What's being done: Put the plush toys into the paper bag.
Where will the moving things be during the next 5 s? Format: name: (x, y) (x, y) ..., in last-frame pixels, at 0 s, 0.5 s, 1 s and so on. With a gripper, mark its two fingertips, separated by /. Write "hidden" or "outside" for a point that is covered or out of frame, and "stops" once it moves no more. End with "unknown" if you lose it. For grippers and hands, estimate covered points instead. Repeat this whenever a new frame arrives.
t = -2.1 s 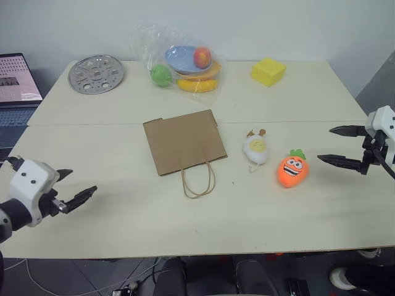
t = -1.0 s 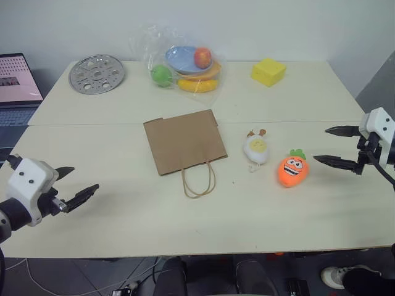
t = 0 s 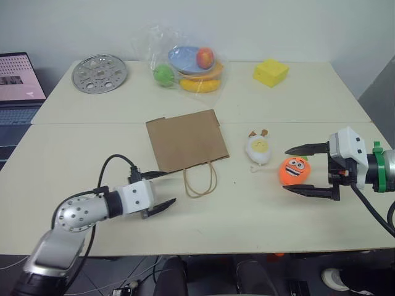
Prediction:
brown paper bag: (188, 143) (189, 143) (191, 142) (192, 139) (193, 137) (193, 137) (191, 131) (187, 125) (191, 131) stops
left gripper: (169, 173)/(177, 199) (185, 171)/(191, 197) (191, 165)/(196, 187) (190, 154)/(193, 166) (189, 143)/(189, 146) (193, 136)/(193, 139) (182, 83)/(183, 86) (179, 67)/(180, 70) (193, 108)/(193, 111) (198, 115)/(198, 117) (199, 115)/(199, 118)
right gripper: (285, 152)/(282, 187) (276, 154)/(275, 190) (263, 155)/(263, 188) (247, 156)/(244, 180) (231, 157)/(226, 171) (193, 148)/(191, 151) (200, 143)/(196, 148) (200, 141)/(197, 147) (219, 136)/(213, 148) (259, 134)/(249, 156) (259, 144)/(255, 157)

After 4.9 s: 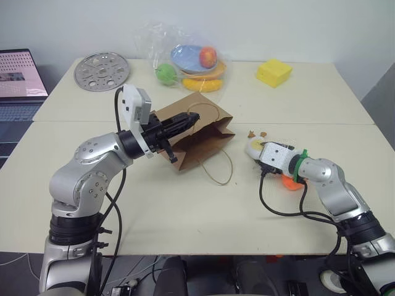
fried egg plush toy: (257, 147) (252, 147) hidden hidden (195, 146) stops
orange carrot plush toy: (297, 172) (297, 172) (300, 173) (301, 173) (301, 173) (303, 170) (286, 166) (236, 140) (210, 128) (206, 131) (201, 131)
left gripper: (199, 115)/(199, 118) (197, 115)/(197, 118) (201, 116)/(201, 119) (202, 115)/(202, 118) (202, 115)/(202, 117) (204, 117)/(204, 120) (203, 116)/(203, 118) (201, 112)/(201, 114) (205, 115)/(205, 117) (199, 104)/(199, 106) (198, 102)/(198, 104)
right gripper: (259, 144)/(254, 157) (259, 146)/(259, 155) (203, 142)/(201, 147) (207, 141)/(202, 156) (271, 157)/(268, 187) (304, 163)/(300, 181) (291, 164)/(290, 170) (242, 138)/(241, 147) (210, 125)/(207, 133) (220, 117)/(212, 142) (252, 152)/(239, 170)

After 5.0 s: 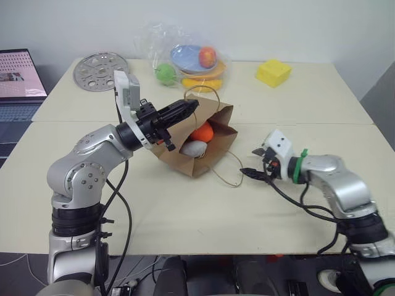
brown paper bag: (194, 136) (194, 136) (200, 125) (224, 136) (227, 137) (226, 137) (229, 137) (230, 138) (233, 139) (236, 144) (247, 153)
fried egg plush toy: (194, 148) (190, 150) (193, 137) hidden (222, 145) (220, 144) (221, 145) (223, 146) hidden hidden hidden
orange carrot plush toy: (201, 131) (201, 131) (212, 126) hidden hidden hidden (240, 138) (241, 138) hidden hidden hidden
left gripper: (198, 102)/(198, 104) (196, 101)/(196, 103) (192, 85)/(193, 88) (204, 92)/(204, 94) (185, 104)/(195, 119) (186, 123)/(200, 141) (189, 131)/(202, 152) (201, 134)/(218, 154) (211, 138)/(217, 144) (214, 142)/(216, 145) (220, 144)/(223, 148)
right gripper: (252, 152)/(239, 170) (233, 168)/(231, 170) (246, 122)/(245, 125) (247, 113)/(246, 115) (283, 106)/(273, 123) (280, 127)/(275, 158) (276, 135)/(272, 167) (272, 138)/(267, 169) (274, 135)/(266, 166) (286, 136)/(273, 168) (309, 144)/(293, 175)

